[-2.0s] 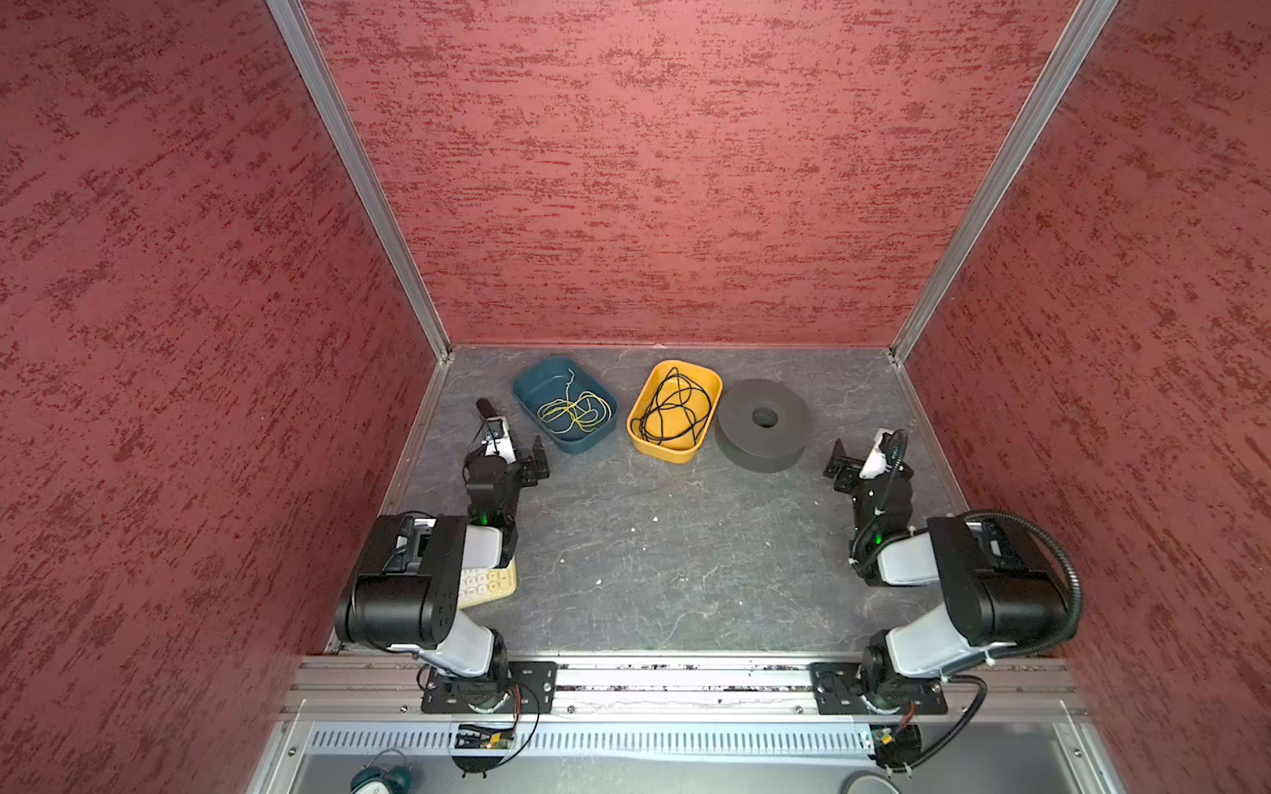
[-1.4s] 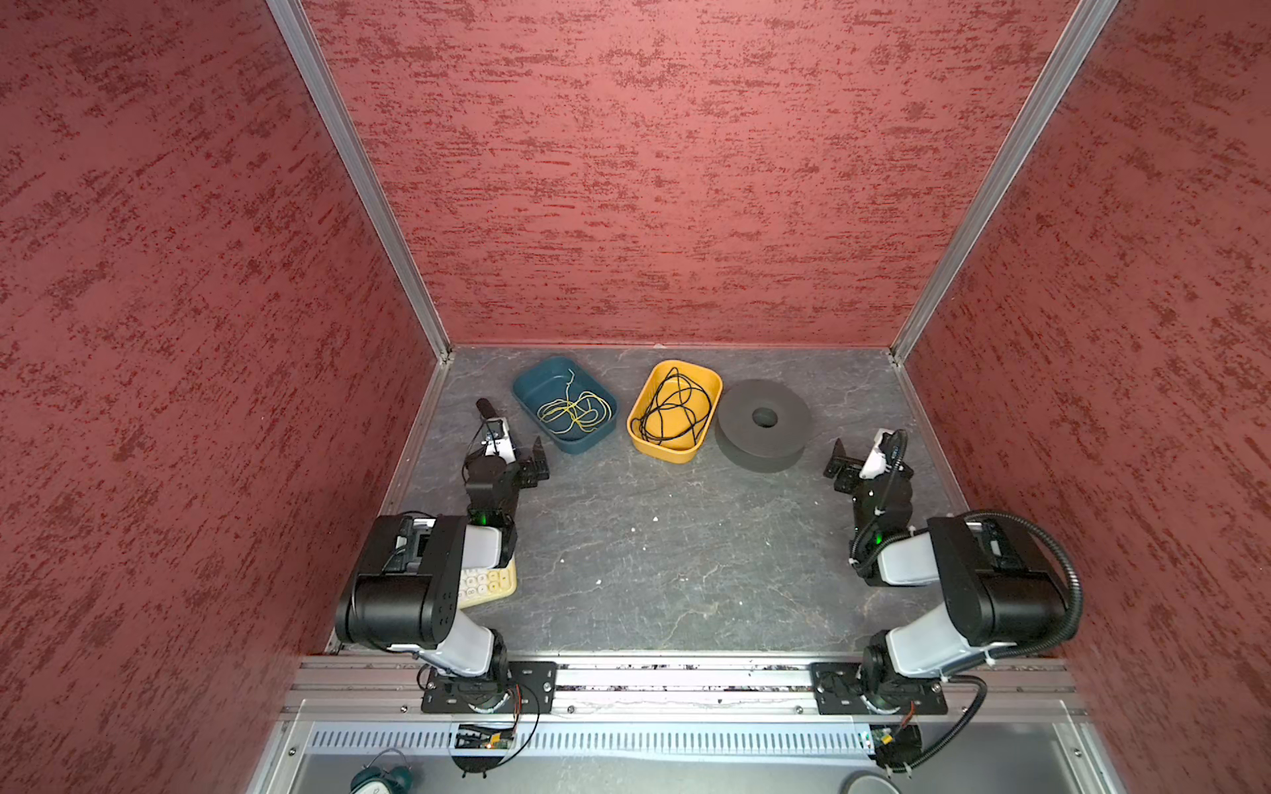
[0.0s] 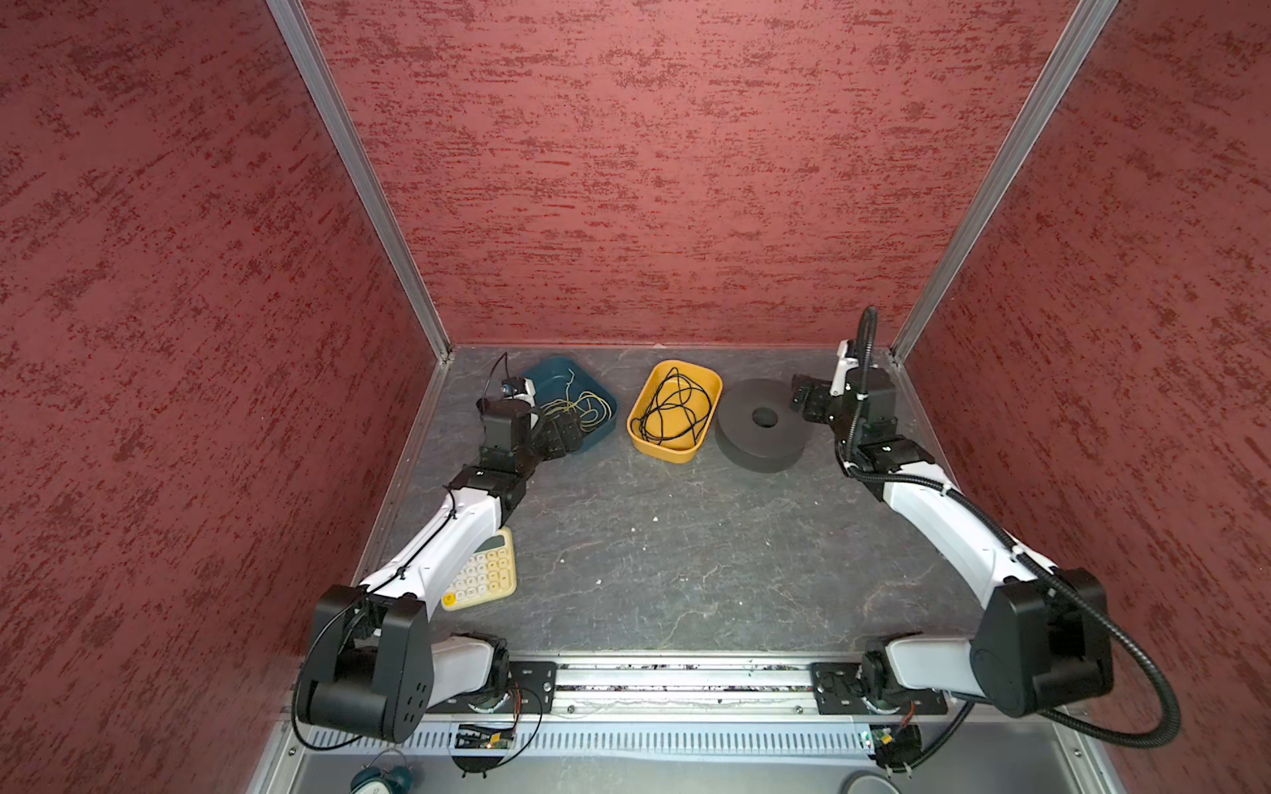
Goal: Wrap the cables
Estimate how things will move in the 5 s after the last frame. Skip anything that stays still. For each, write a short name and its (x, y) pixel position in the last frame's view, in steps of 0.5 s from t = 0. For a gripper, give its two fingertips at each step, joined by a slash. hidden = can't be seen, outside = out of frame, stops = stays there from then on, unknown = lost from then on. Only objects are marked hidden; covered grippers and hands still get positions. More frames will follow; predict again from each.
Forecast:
black cable: (675, 409) (675, 409) (675, 409) (675, 409) (675, 409) (674, 412) (672, 416) (670, 405) (672, 407) (675, 422) (677, 448)
robot's left gripper: (535, 429)/(579, 418) (575, 449)/(610, 436) (589, 479)/(623, 467) (599, 489)/(633, 477) (596, 494)/(630, 482) (599, 495)/(633, 483) (595, 482)/(631, 472) (599, 459)/(634, 453) (602, 435)/(634, 436) (596, 438)/(612, 437) (610, 449)/(626, 447)
robot's right gripper: (793, 379)/(841, 386) (700, 383)/(740, 374) (665, 408)/(698, 389) (662, 412)/(691, 390) (662, 414)/(682, 398) (675, 409)/(677, 407) (676, 412)/(678, 412) (673, 376)/(675, 375) (690, 355)/(692, 355) (702, 392)/(703, 392) (695, 423)/(696, 422)

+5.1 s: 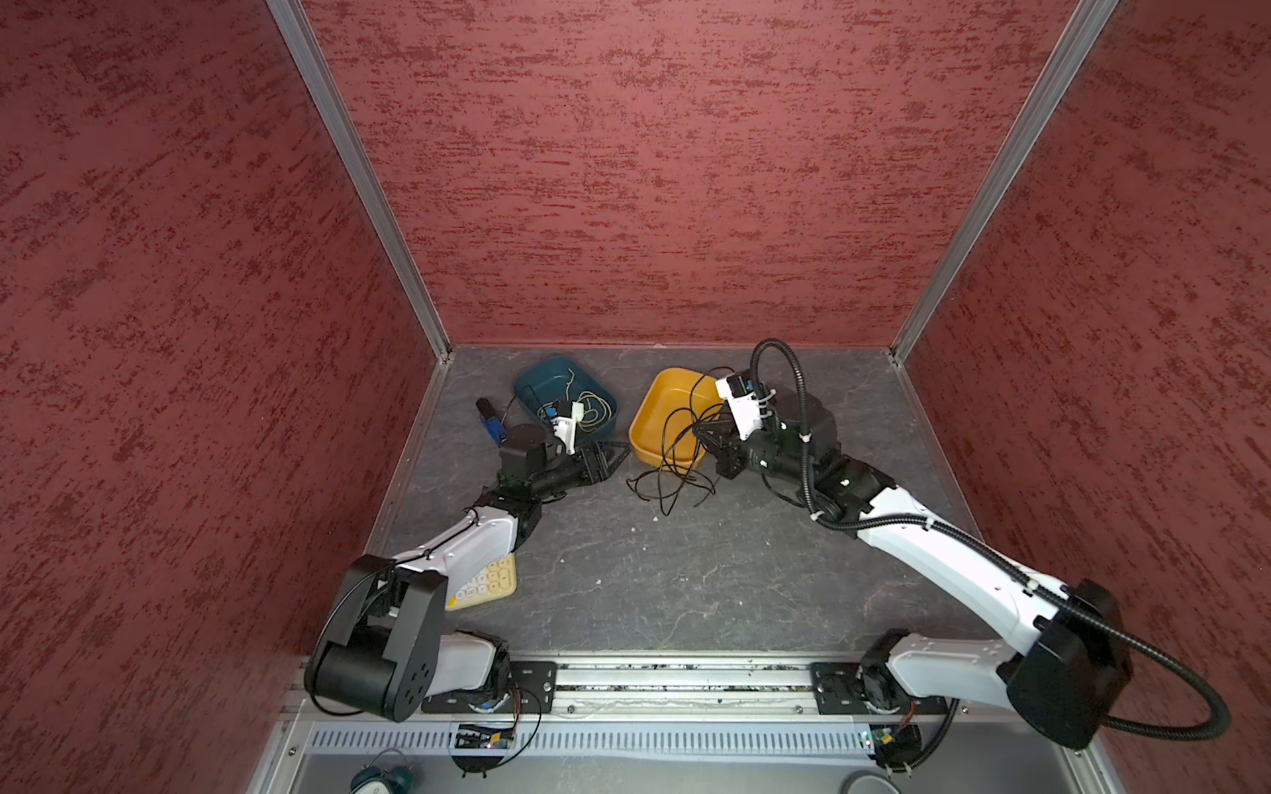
black cable: (677, 455) (677, 482) (682, 490) (693, 508) (683, 502) (671, 506) (661, 510) (653, 511) (644, 513) (628, 518) (620, 524)
robot's left gripper: (615, 452)/(631, 449) (619, 472)/(633, 468) (633, 497)/(646, 495) (651, 497)/(654, 497) (635, 478)/(636, 478) (624, 487)/(625, 487) (616, 478)/(618, 478) (621, 458)/(622, 458) (623, 444)/(624, 444) (563, 472)/(589, 469) (586, 481)/(614, 477)
robot's right gripper: (692, 430)/(693, 429) (692, 455)/(692, 454) (699, 447)/(700, 446) (704, 448)/(713, 447) (711, 474)/(741, 469) (673, 479)/(696, 472) (652, 483)/(670, 478) (648, 481)/(667, 475) (652, 480)/(672, 473) (683, 498)/(710, 492) (692, 525)/(714, 521)

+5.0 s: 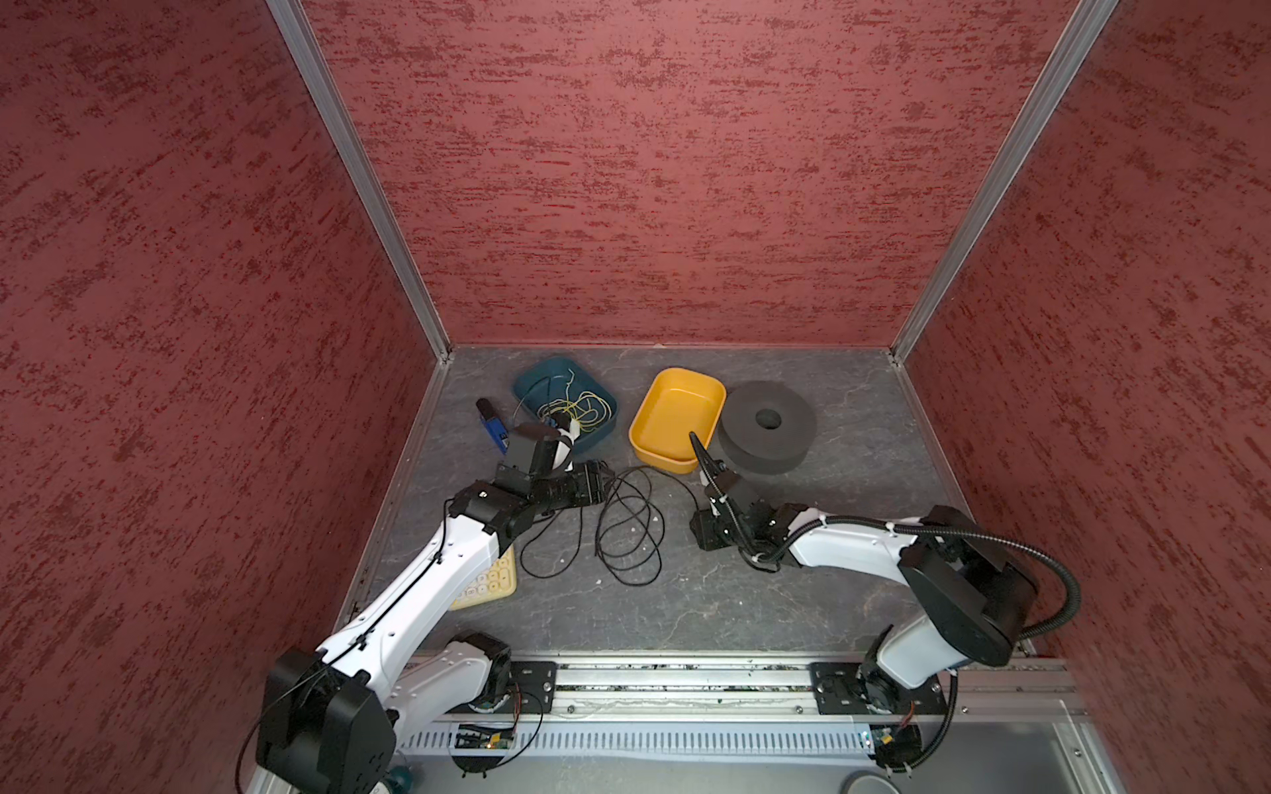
black cable: (620, 524) (620, 524) (620, 524) (620, 524) (620, 524) (620, 524) (627, 525) (642, 527) (655, 530) stops
robot's left gripper: (589, 482)/(616, 478) (601, 484)/(626, 481) (598, 487)/(618, 484) (599, 505)/(611, 503) (591, 517)/(600, 515) (597, 522)/(604, 521) (603, 521)/(607, 520) (625, 503)/(626, 503) (643, 494)/(644, 494) stops
robot's right gripper: (691, 526)/(712, 522) (696, 521)/(712, 518) (709, 514)/(709, 514) (700, 514)/(713, 510) (695, 511)/(708, 507) (694, 513)/(707, 509) (692, 516)/(705, 512) (681, 518)/(701, 512) (654, 494)/(673, 487) (646, 479)/(658, 480) (657, 470)/(674, 465)

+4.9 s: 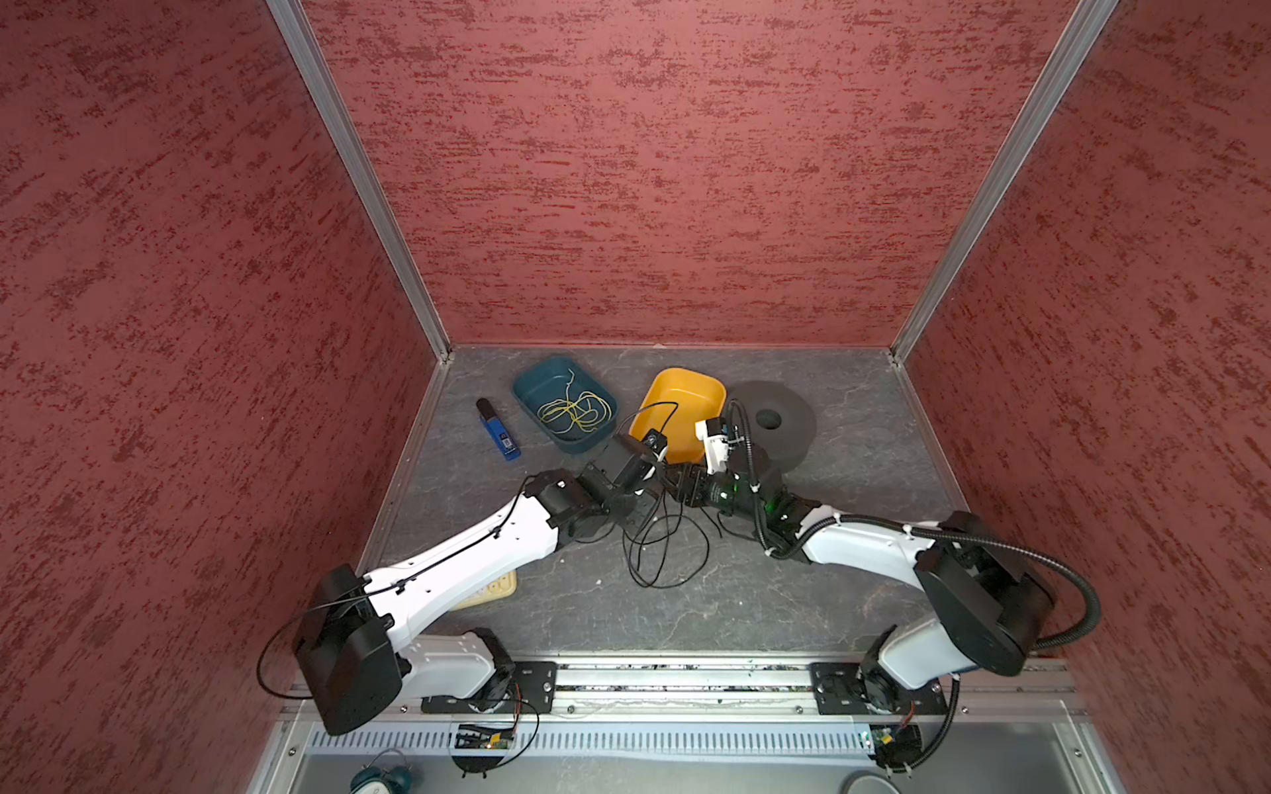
robot's left gripper: (640, 493)/(641, 494) (646, 496)/(647, 497) (646, 497)/(648, 498) (638, 491)/(640, 492) (640, 493)/(641, 494) (638, 498)/(639, 498) (638, 498)/(640, 498) (630, 489)/(632, 490) (606, 459)/(607, 460) (617, 441)/(619, 441) (633, 443)/(635, 443)
robot's right gripper: (653, 471)/(668, 471) (663, 476)/(681, 459) (661, 477)/(673, 459) (657, 466)/(657, 466) (658, 473)/(667, 460) (660, 463)/(669, 451) (647, 465)/(653, 455) (652, 460)/(653, 459) (685, 473)/(686, 473) (684, 487)/(698, 475) (670, 493)/(695, 468)

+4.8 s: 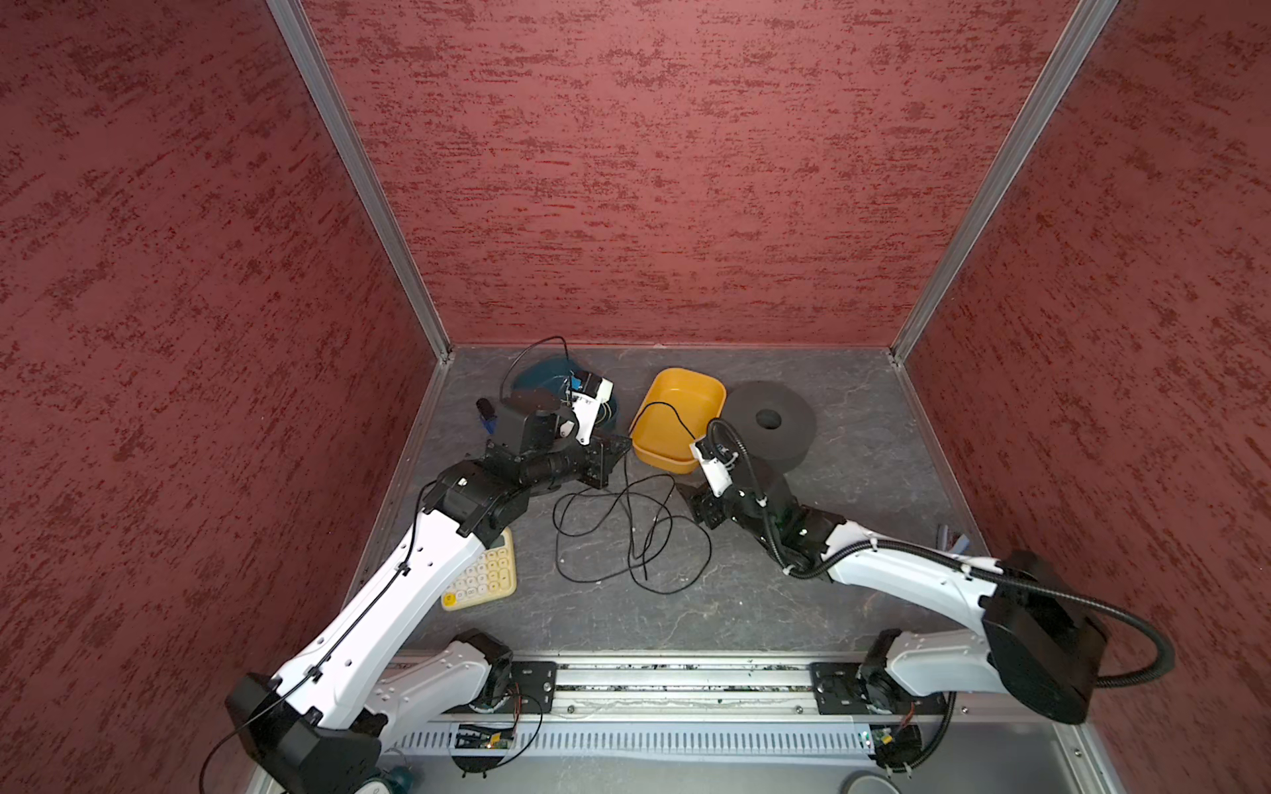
black cable: (638, 518) (638, 523) (640, 529) (644, 537) (647, 539) (651, 541) (656, 543) (655, 543) (651, 540) (646, 530) (641, 522)
robot's left gripper: (630, 444)/(632, 444) (650, 445)/(651, 446) (670, 457)/(672, 458) (695, 481)/(697, 483) (699, 496)/(701, 499) (697, 490)/(705, 499) (688, 458)/(726, 489) (739, 472)/(760, 486) (764, 479)/(775, 485) (746, 465)/(747, 465) (701, 449)/(702, 449)
robot's right gripper: (675, 488)/(703, 466) (668, 490)/(695, 471) (709, 439)/(729, 448) (703, 434)/(709, 445) (719, 439)/(719, 439) (734, 437)/(734, 438) (773, 449)/(773, 450) (766, 464)/(767, 464) (756, 449)/(756, 449) (747, 436)/(760, 443) (794, 452)/(808, 468)

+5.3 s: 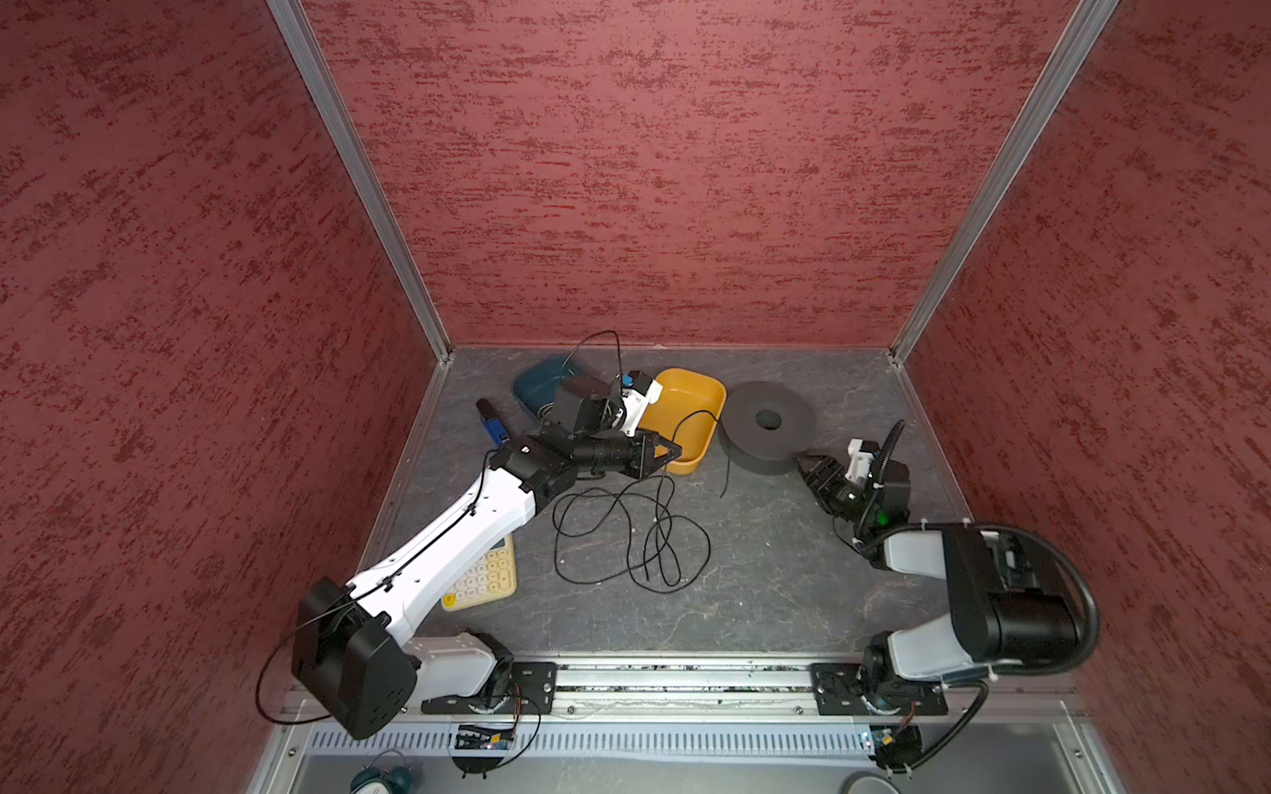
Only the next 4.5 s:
robot's left gripper: (679, 451)/(680, 452) (663, 464)/(664, 464) (660, 464)/(661, 464) (657, 463)/(658, 463) (656, 459)/(657, 459) (656, 461)/(657, 462) (655, 461)/(656, 461) (659, 463)/(660, 464) (660, 454)/(661, 454) (678, 457)/(680, 457)
robot's right gripper: (794, 455)/(805, 473) (788, 428)/(789, 438) (787, 425)/(787, 425) (788, 407)/(788, 408) (747, 441)/(748, 441) (733, 441)/(734, 441) (725, 437)/(736, 437) (713, 431)/(740, 431) (707, 433)/(742, 435) (686, 449)/(708, 456)

